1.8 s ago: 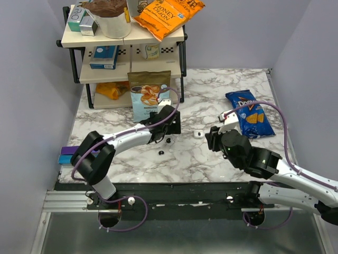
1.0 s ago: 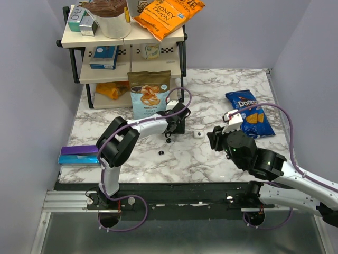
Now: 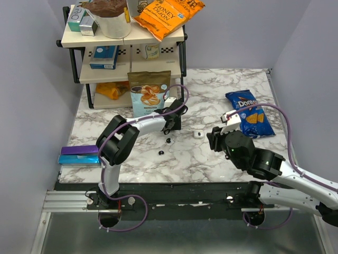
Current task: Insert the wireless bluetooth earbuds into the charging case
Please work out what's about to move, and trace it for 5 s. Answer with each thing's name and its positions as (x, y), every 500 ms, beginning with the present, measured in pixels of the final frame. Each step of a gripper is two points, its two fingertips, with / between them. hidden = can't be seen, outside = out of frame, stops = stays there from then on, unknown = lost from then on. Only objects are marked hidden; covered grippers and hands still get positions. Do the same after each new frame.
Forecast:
robot's left gripper: (163, 126)/(175, 126) (161, 126)/(176, 125) (161, 127)/(175, 124) (161, 127)/(176, 125) (163, 126)/(175, 125) (161, 120)/(174, 121) (166, 135)/(176, 144) (172, 132)/(180, 146) (170, 131)/(179, 145) stops
robot's right gripper: (208, 133)/(214, 131) (207, 134)/(214, 132) (208, 134)/(215, 132) (209, 135)/(216, 133) (209, 134)/(216, 133) (207, 128)/(214, 126) (185, 123)/(198, 114) (173, 137)/(185, 127) (170, 141)/(181, 130) (174, 136)/(186, 127) (176, 135)/(186, 128)

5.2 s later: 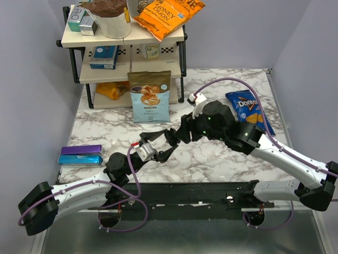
black charging case: (172, 137) (172, 136) (176, 134) (185, 134) (186, 139) (183, 141) (183, 141) (178, 141) (159, 139) (148, 136) (143, 135)
robot's left gripper: (169, 130)/(178, 144) (169, 131)/(178, 144) (171, 126)/(182, 141) (170, 126)/(182, 141) (185, 140)/(186, 159) (185, 141)/(186, 155) (185, 141)/(186, 149) (184, 142)/(185, 147) (162, 141)/(164, 145) (150, 137)/(154, 140) (146, 136)/(149, 139)
robot's right gripper: (175, 134)/(183, 128) (174, 133)/(177, 131) (178, 129)/(178, 129) (188, 126)/(188, 126) (186, 133)/(186, 133) (183, 134)/(183, 134) (182, 135)/(182, 135) (181, 138)/(185, 126) (187, 125)/(195, 120) (167, 154)/(173, 147) (160, 151)/(165, 145)

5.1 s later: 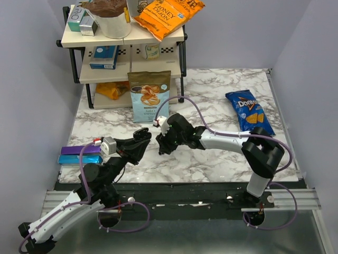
black charging case: (142, 134) (142, 134) (142, 134) (142, 134) (143, 133) (160, 127) (180, 127) (183, 138) (182, 141) stops
black earbud: (161, 153) (161, 153) (161, 153) (162, 152) (168, 135) (190, 124) (199, 139) hidden hidden hidden hidden
robot's left gripper: (145, 136)/(149, 139) (145, 136)/(149, 139) (145, 136)/(149, 139) (145, 136)/(149, 139) (146, 135)/(149, 138) (165, 128)/(168, 131) (183, 129)/(184, 134) (186, 141)/(185, 146) stops
robot's right gripper: (160, 151)/(164, 144) (160, 152)/(163, 147) (160, 153)/(162, 148) (161, 152)/(161, 151) (168, 134)/(168, 134) (195, 124)/(195, 124) (202, 137)/(202, 137) (190, 144)/(190, 144) (191, 141)/(191, 141) (190, 140)/(190, 140) (188, 142)/(188, 142)

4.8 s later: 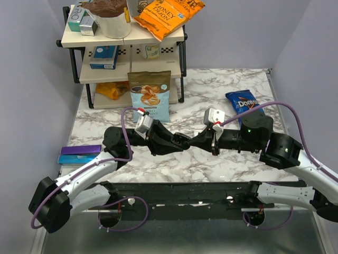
black charging case: (181, 140) (181, 140) (181, 135) (162, 137) (147, 138) stops
black earbud: hidden hidden (184, 139) (165, 140) (151, 140) stops
robot's left gripper: (184, 142)/(183, 148) (184, 141)/(183, 147) (184, 137)/(183, 143) (168, 142)/(169, 147) (149, 138)/(151, 143) (150, 138)/(152, 142) stops
robot's right gripper: (188, 142)/(188, 142) (188, 142)/(188, 142) (188, 145)/(190, 136) (192, 135)/(197, 131) (170, 141)/(175, 138) (162, 139)/(167, 136) (164, 140)/(170, 138) stops

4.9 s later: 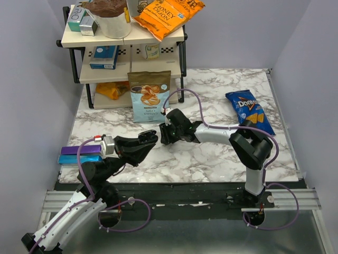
robot's right gripper: (162, 141)/(168, 138) (166, 140)/(170, 138) (169, 139)/(173, 137) (174, 138)/(174, 138) (179, 143)/(179, 143) (170, 152)/(170, 152) (169, 147)/(169, 147) (174, 152)/(174, 152) (175, 149)/(176, 147) (167, 163)/(171, 157) (168, 159)/(175, 152)

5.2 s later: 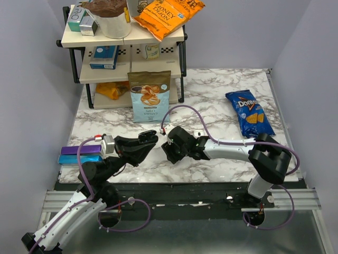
black charging case: (148, 137) (148, 137) (149, 137) (149, 137) (149, 137) (149, 137) (149, 137) (149, 137) (150, 137) (158, 138) (172, 140)
black earbud: (152, 138) (152, 138) (152, 138) (153, 139) (153, 139) (153, 139) (153, 139) (153, 139) (153, 138) (161, 140) (175, 142)
black earbud: hidden hidden hidden hidden hidden hidden hidden hidden hidden (191, 142) (199, 148)
robot's left gripper: (152, 138)/(155, 142) (152, 138)/(155, 142) (153, 138)/(155, 142) (153, 138)/(155, 142) (153, 138)/(155, 142) (153, 138)/(155, 142) (153, 138)/(155, 142) (153, 138)/(155, 142) (153, 139)/(155, 142) (159, 138)/(161, 142) (177, 147)/(177, 152)
robot's right gripper: (168, 158)/(175, 152) (171, 156)/(176, 151) (170, 153)/(175, 149) (167, 156)/(173, 150) (167, 159)/(172, 153) (167, 157)/(172, 151) (170, 155)/(174, 151) (172, 153)/(174, 152) (175, 149)/(176, 148) (199, 143)/(200, 141) (198, 151)/(198, 149)

